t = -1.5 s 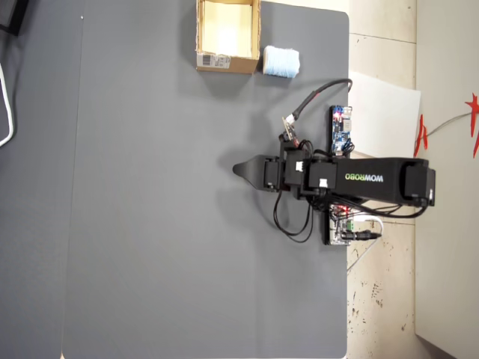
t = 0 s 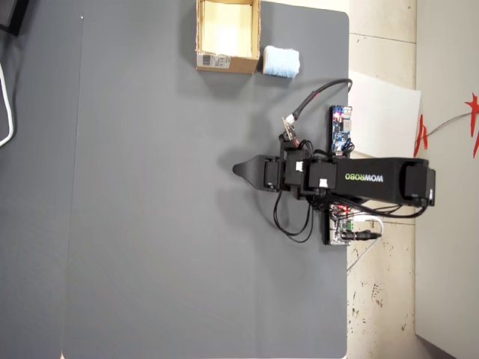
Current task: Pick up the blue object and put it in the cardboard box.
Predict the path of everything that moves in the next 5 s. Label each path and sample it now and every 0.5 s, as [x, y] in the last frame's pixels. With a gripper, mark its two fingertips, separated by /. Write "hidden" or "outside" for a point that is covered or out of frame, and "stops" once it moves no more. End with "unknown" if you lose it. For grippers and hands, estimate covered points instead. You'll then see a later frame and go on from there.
light blue yarn spool: [281, 62] [281, 62] [281, 62] [281, 62] [281, 62] [281, 62] [281, 62] [281, 61] [282, 58] [282, 50] [275, 28]
black robot gripper: [233, 169]/[237, 171] [233, 169]/[237, 171] [233, 165]/[239, 168] [235, 139]/[245, 156] [244, 103]/[249, 133] [259, 70]/[261, 109] [269, 56]/[270, 92] [277, 44]/[278, 78] [277, 41]/[278, 73] [276, 33]/[277, 64] [265, 8]/[267, 43]

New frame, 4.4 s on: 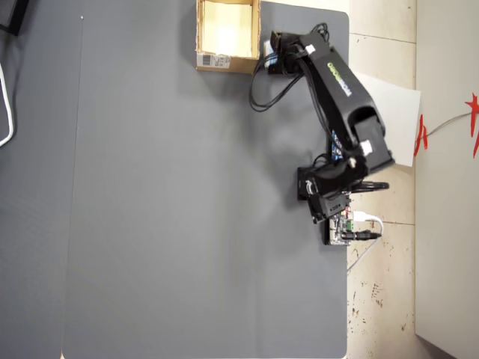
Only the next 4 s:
light blue yarn spool: [282, 55] [281, 30] [249, 18] [221, 24] [215, 20] [211, 18] stops
black robot gripper: [277, 39]/[278, 69] [272, 10]/[273, 44] [235, 0]/[240, 37] [225, 1]/[228, 38] [211, 59]/[218, 83] [210, 123]/[217, 133] [226, 174]/[231, 174] [232, 179]/[237, 179] [232, 178]/[237, 179]

